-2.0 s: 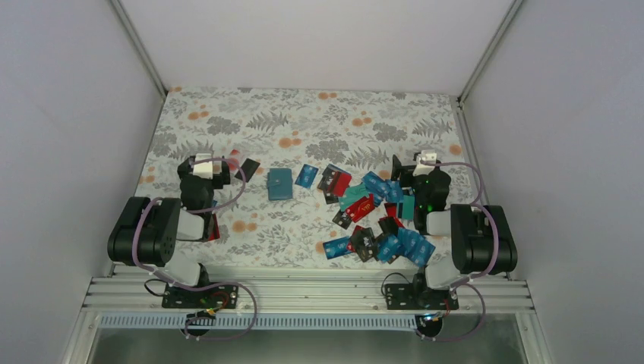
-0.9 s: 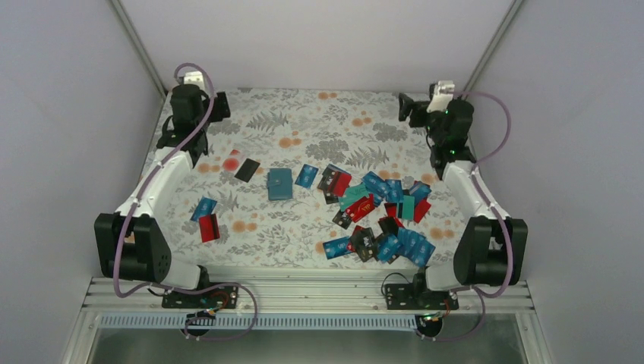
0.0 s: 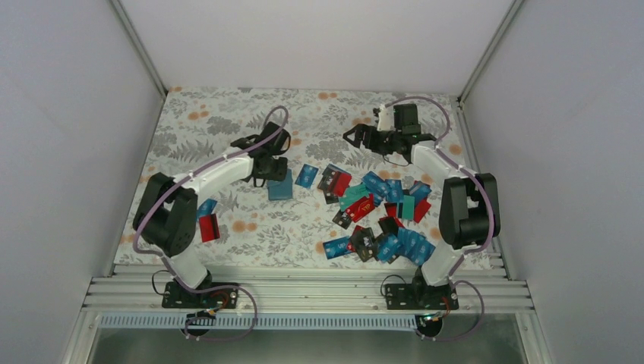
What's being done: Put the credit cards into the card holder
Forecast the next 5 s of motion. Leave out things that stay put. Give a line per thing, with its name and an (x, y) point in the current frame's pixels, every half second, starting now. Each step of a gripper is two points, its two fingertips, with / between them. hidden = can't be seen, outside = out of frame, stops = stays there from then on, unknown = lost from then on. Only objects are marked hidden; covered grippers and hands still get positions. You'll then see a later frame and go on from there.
teal card holder: (280, 184) (280, 184) (280, 184) (281, 185) (285, 190) (291, 197) (289, 202) (285, 207) (279, 211) (274, 211) (273, 210)
robot's left gripper: (269, 171)/(280, 172) (275, 178)/(282, 179) (276, 180)/(282, 182) (276, 182)/(277, 183) (282, 187)/(283, 187) (283, 205)/(283, 205) (283, 208)/(283, 208) (270, 212)/(270, 212) (255, 218)/(255, 218) (255, 212)/(255, 212) (254, 210)/(255, 210)
robot's right gripper: (345, 136)/(364, 142) (345, 140)/(365, 147) (344, 142)/(365, 148) (344, 144)/(364, 150) (334, 154)/(356, 160) (325, 183)/(346, 186) (309, 201)/(328, 202) (292, 193)/(311, 190) (279, 214)/(299, 200) (262, 217)/(285, 200) (265, 219)/(289, 204)

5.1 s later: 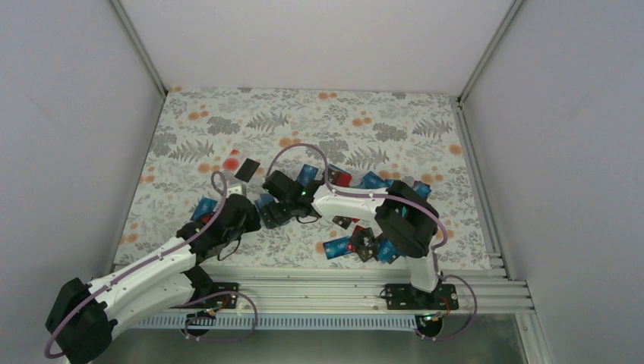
teal card holder: (273, 210) (272, 207) (274, 203) (278, 201) (288, 207) (292, 215) stops
robot's left gripper: (254, 210)/(255, 210) (253, 211)/(254, 211) (253, 212)/(253, 212) (251, 211)/(251, 211) (246, 213)/(247, 212) (247, 204)/(257, 202) (258, 206)/(271, 204) (265, 212)/(271, 212) (265, 216)/(269, 215) stops
robot's right gripper: (265, 217)/(289, 202) (273, 208)/(295, 196) (283, 194)/(301, 186) (297, 191)/(300, 190) (310, 206)/(312, 206) (313, 212)/(318, 212) (310, 214)/(325, 211) (297, 207)/(314, 202) (277, 215)/(291, 207) (279, 225)/(294, 218) (284, 221)/(300, 213)

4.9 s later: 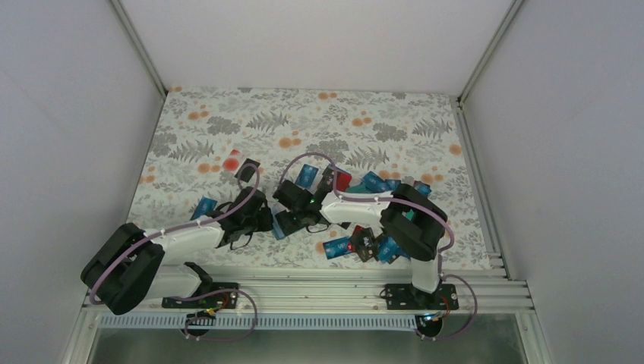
teal card holder: (289, 220) (291, 218) (292, 217) (293, 217) (293, 216) (294, 213) (297, 210) (292, 210) stops
robot's left gripper: (268, 217)/(270, 216) (268, 217)/(270, 217) (264, 215)/(269, 215) (267, 219)/(279, 217) (273, 225)/(280, 224) (270, 221)/(271, 221) (266, 221)/(267, 221) (259, 214)/(260, 214) (256, 194)/(269, 193) (288, 179)/(301, 180) (325, 172)/(341, 177)
robot's right gripper: (280, 225)/(296, 217) (289, 214)/(307, 205) (286, 214)/(302, 204) (290, 215)/(304, 206) (294, 213)/(305, 206) (303, 203)/(316, 197) (310, 200)/(326, 194) (308, 209)/(323, 203) (305, 213)/(320, 208) (319, 189)/(334, 188) (356, 180)/(369, 184)

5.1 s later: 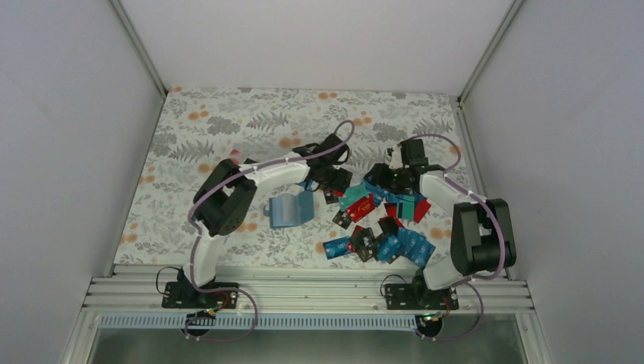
robot's left gripper: (330, 177)/(349, 185) (334, 181)/(352, 191) (336, 183)/(350, 190) (343, 188)/(354, 192) (348, 194)/(357, 198) (350, 210)/(354, 213) stops
robot's right gripper: (366, 177)/(379, 183) (371, 176)/(385, 182) (370, 178)/(383, 184) (366, 186)/(379, 192) (365, 205)/(378, 212) (366, 205)/(378, 212) (366, 206)/(379, 212) (364, 203)/(376, 210) (363, 205)/(369, 210) (362, 211)/(363, 212) (361, 210)/(362, 211)

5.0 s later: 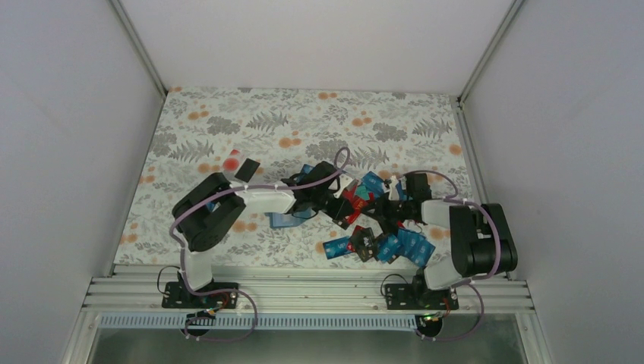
red VIP card: (356, 207) (353, 200) (339, 180) (321, 171) (309, 175) (306, 171) (307, 163) (306, 160) (304, 173) (293, 196) (292, 206)
robot's left gripper: (350, 209)/(353, 211) (336, 184)/(342, 187) (304, 153)/(314, 157) (280, 151)/(291, 156) (297, 175)/(302, 183) (305, 172)/(305, 172) (306, 164)/(306, 165) (302, 161)/(306, 165) (267, 185)/(284, 187) (262, 206)/(278, 207) (270, 202)/(270, 202)
robot's right gripper: (361, 210)/(362, 211) (361, 201)/(362, 201) (349, 182)/(350, 182) (331, 170)/(331, 170) (319, 176)/(319, 175) (315, 177)/(314, 171) (312, 168)/(311, 165) (309, 162)/(309, 161) (307, 177)/(308, 177) (294, 197)/(295, 196) (292, 208)/(293, 208)

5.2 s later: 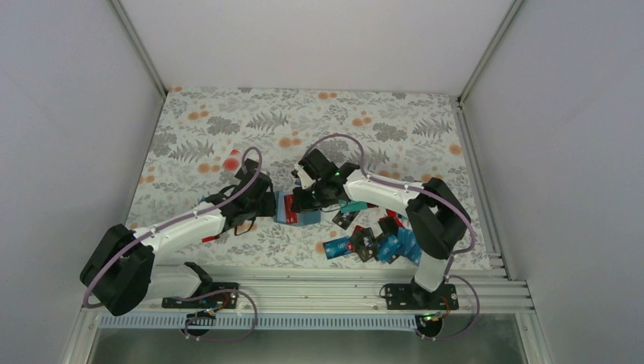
red VIP card: (292, 209) (299, 205) (305, 203) (307, 202) (309, 201) (309, 201) (306, 202) (305, 203) (306, 202) (303, 206) (301, 209)
robot's left gripper: (269, 201)/(270, 201) (269, 202)/(269, 202) (267, 204)/(268, 204) (274, 191)/(285, 191) (287, 200)/(288, 201) (286, 207)/(286, 207) (282, 208)/(282, 208) stops
robot's right gripper: (292, 210)/(293, 209) (300, 204)/(302, 204) (306, 203)/(307, 203) (308, 202)/(309, 202) (310, 202)/(311, 202) (311, 200)/(312, 200) (307, 203)/(308, 204) (307, 204)/(308, 204) (308, 201)/(309, 201) (306, 208)/(307, 208) (302, 210)/(302, 211)

